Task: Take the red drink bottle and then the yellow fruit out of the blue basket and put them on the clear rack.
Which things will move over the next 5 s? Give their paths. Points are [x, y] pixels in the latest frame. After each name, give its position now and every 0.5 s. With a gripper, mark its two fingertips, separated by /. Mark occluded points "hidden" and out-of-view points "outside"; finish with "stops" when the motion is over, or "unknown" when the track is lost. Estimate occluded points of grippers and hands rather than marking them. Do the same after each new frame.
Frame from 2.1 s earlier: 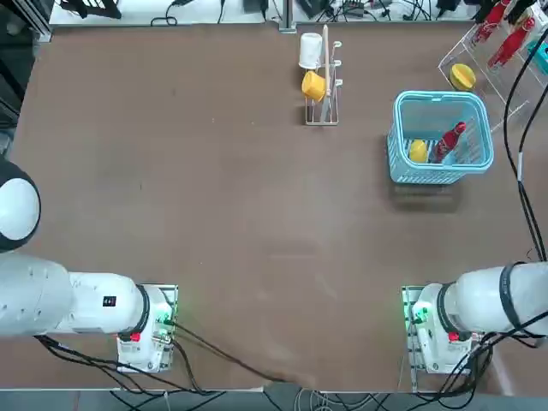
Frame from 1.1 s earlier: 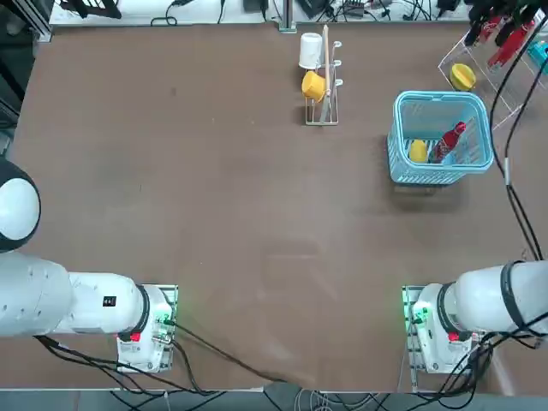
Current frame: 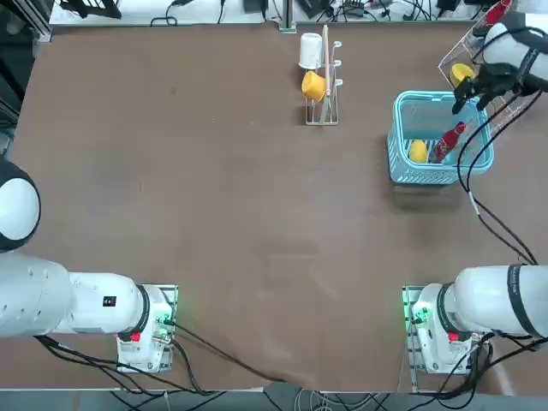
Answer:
red drink bottle: [448, 142] [448, 142] [448, 142] [448, 142] [448, 142] [449, 141] [474, 104] [494, 66] [506, 61] [520, 64] [527, 71]
right gripper: [455, 112]/[479, 109] [452, 120]/[475, 117] [450, 127]/[471, 125] [449, 132]/[468, 130] [451, 133]/[464, 130] [452, 132]/[465, 129] [479, 86]/[493, 85] [503, 45]/[516, 44] [515, 43]/[528, 39] [528, 48]/[541, 45] [536, 56]/[546, 54]

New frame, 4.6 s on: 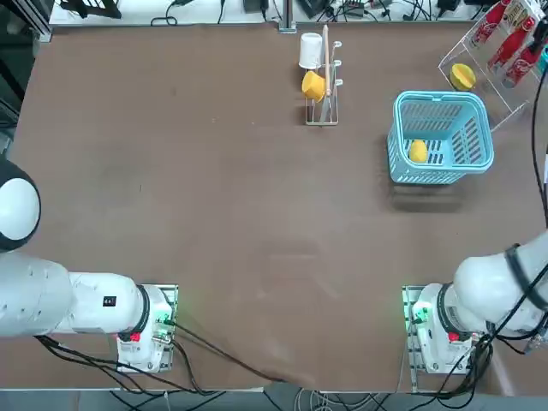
red drink bottle: [523, 64] [528, 73] [533, 68] [532, 72] [527, 75] [524, 71] [525, 70] [527, 69] [527, 69] [527, 69] hidden
right gripper: [532, 49]/[544, 46] [538, 59]/[546, 57] [544, 54]/[546, 52] [543, 60]/[546, 58] [538, 64]/[546, 62] [533, 62]/[546, 60] [526, 43]/[546, 42] [519, 24]/[546, 24] [478, 41]/[506, 41] [448, 70]/[474, 68] [429, 110]/[453, 108]

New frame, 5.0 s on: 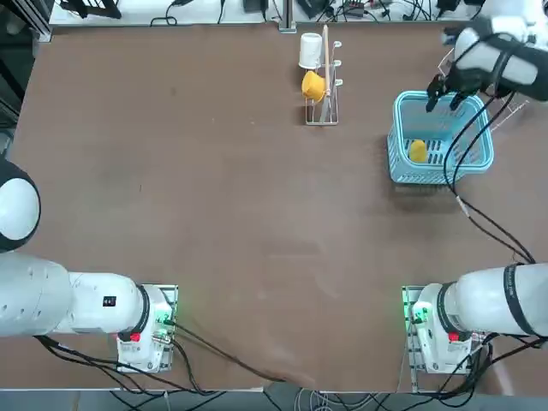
yellow lemon-like fruit: [418, 152] [418, 152] [418, 152] [418, 152] [418, 152] [418, 152] [418, 152] [419, 152] [420, 151] [423, 148] [441, 127]
right gripper: [429, 110]/[453, 108] [414, 130]/[437, 128] [412, 138]/[434, 136] [411, 144]/[432, 141] [410, 147]/[431, 144] [409, 151]/[429, 147] [409, 153]/[429, 149] [409, 154]/[428, 150] [410, 152]/[430, 148] [413, 146]/[432, 144] [430, 125]/[452, 121]

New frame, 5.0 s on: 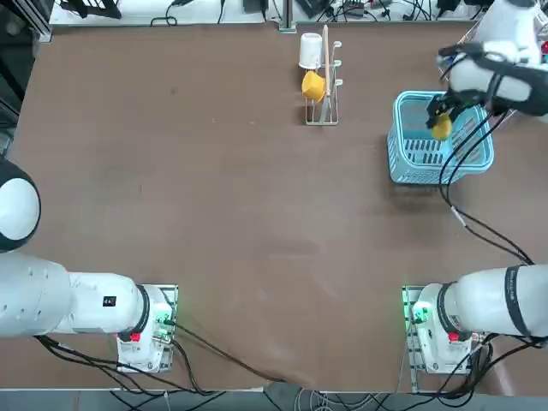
yellow lemon-like fruit: [441, 127] [476, 88] [486, 69] [483, 76] [485, 87] [489, 99] [490, 105] [489, 108] stops
right gripper: [430, 125]/[452, 121] [463, 88]/[488, 81] [474, 70]/[497, 61] [472, 80]/[493, 70] [475, 90]/[494, 82] [479, 100]/[497, 93] [481, 104]/[499, 99] [480, 105]/[500, 100] [479, 102]/[501, 96] [479, 89]/[502, 83] [479, 61]/[504, 54]

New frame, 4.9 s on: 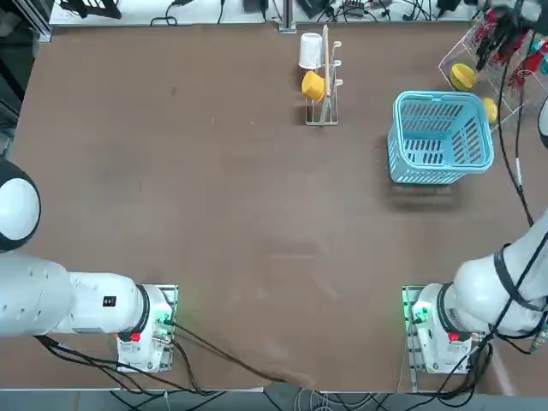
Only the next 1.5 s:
right gripper: [479, 68]/[504, 61] [476, 40]/[503, 34] [473, 22]/[502, 17] [472, 17]/[503, 13]

